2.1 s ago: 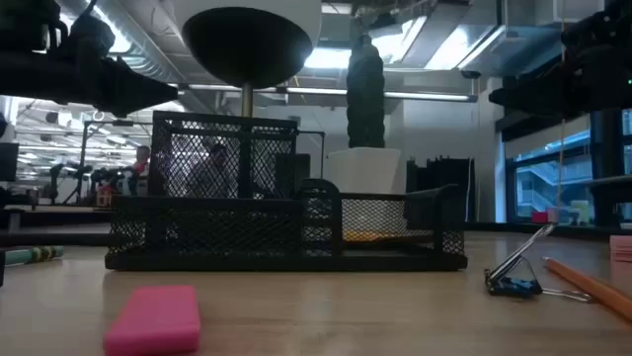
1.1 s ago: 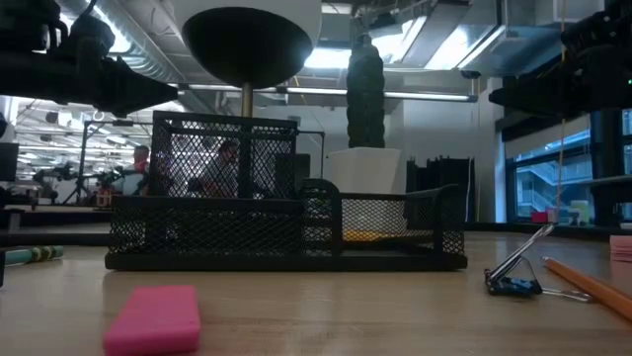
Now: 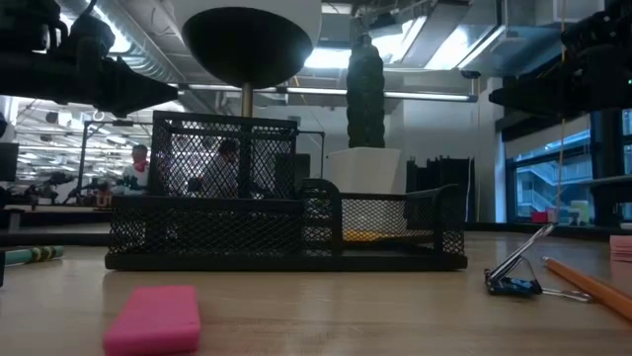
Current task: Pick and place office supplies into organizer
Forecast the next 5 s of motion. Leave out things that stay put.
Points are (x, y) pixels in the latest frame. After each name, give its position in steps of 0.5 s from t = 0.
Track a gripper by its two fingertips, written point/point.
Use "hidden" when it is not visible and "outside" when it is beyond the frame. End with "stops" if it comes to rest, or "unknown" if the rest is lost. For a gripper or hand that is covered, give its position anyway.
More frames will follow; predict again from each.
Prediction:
robot's left gripper: (177, 96)/(177, 94) (177, 96)/(177, 94) (177, 96)/(177, 94) (177, 96)/(177, 94) (177, 96)/(177, 93) (177, 96)/(177, 93) (176, 87)/(167, 80) (168, 72)/(151, 58) (170, 91)/(155, 82) (174, 91)/(156, 86) (131, 157)/(109, 153)

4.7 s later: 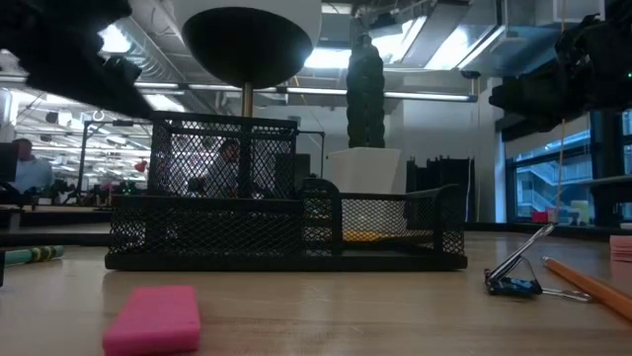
robot's left gripper: (155, 121)/(137, 117) (123, 191)/(102, 194) (120, 232)/(97, 246) (112, 241)/(90, 256) (106, 245)/(88, 258) (98, 257)/(88, 264) (103, 257)/(92, 265) (104, 253)/(93, 260) (107, 251)/(96, 260) (106, 250)/(95, 259) (99, 256)/(94, 261)

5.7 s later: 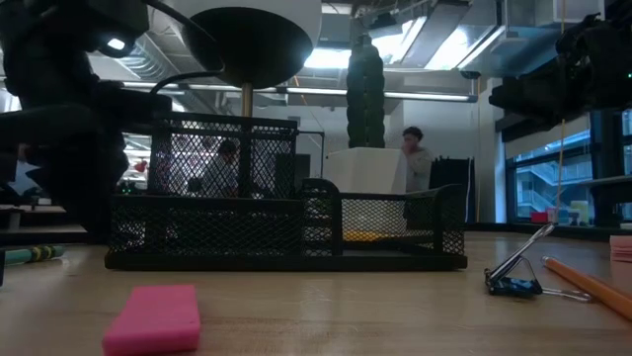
black marker pen: (59, 238) (54, 238) (34, 243) (24, 245) (26, 244) (28, 242) (30, 242) (34, 241) (39, 242) (44, 243) (50, 212)
robot's left gripper: (85, 262)/(79, 265) (77, 262)/(72, 264) (26, 250)/(18, 251) (30, 270)/(8, 275) (70, 265)/(56, 270) (70, 274)/(61, 277) (82, 252)/(75, 254) (83, 244)/(78, 246) (96, 254)/(89, 256) (100, 265)/(97, 266) (95, 249)/(92, 249)

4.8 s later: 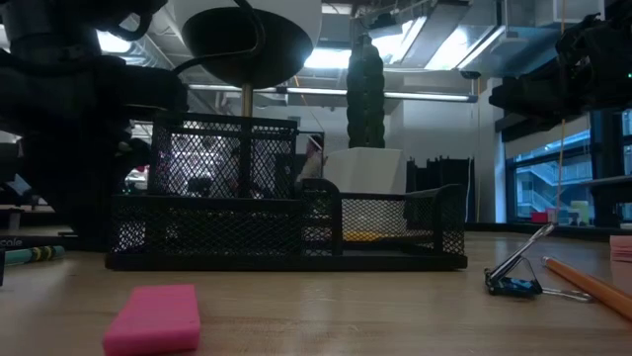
black marker pen: (47, 243) (54, 165) (79, 75) (162, 24) (236, 84) (238, 148) (241, 170) (240, 174) stops
robot's left gripper: (97, 262)/(94, 263) (107, 207)/(104, 206) (148, 18)/(146, 14) outside (293, 20)/(294, 18) (292, 104)/(293, 102) (290, 115)/(294, 112) (293, 66)/(299, 59) outside outside outside

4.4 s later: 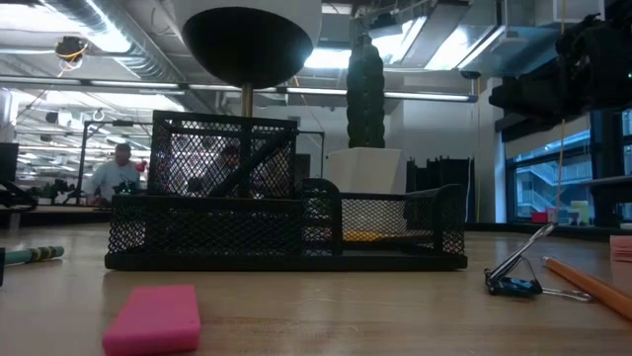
black binder clip: hidden hidden hidden hidden hidden hidden hidden hidden hidden (121, 140) (180, 180)
robot's left gripper: outside outside outside outside outside outside outside outside outside (143, 128)/(142, 128) (166, 172)/(166, 172)

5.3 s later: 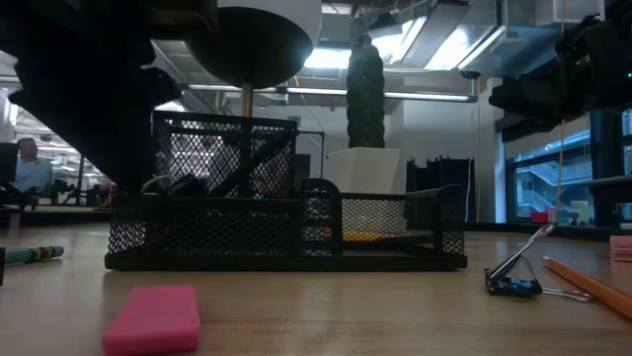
black binder clip: (176, 197) (162, 211) (149, 225) (141, 233) stops
robot's left gripper: (143, 204)/(143, 204) (142, 207)/(142, 207) (137, 206)/(130, 208) (134, 118)/(123, 104) (24, 128)/(25, 120) outside outside outside outside outside outside

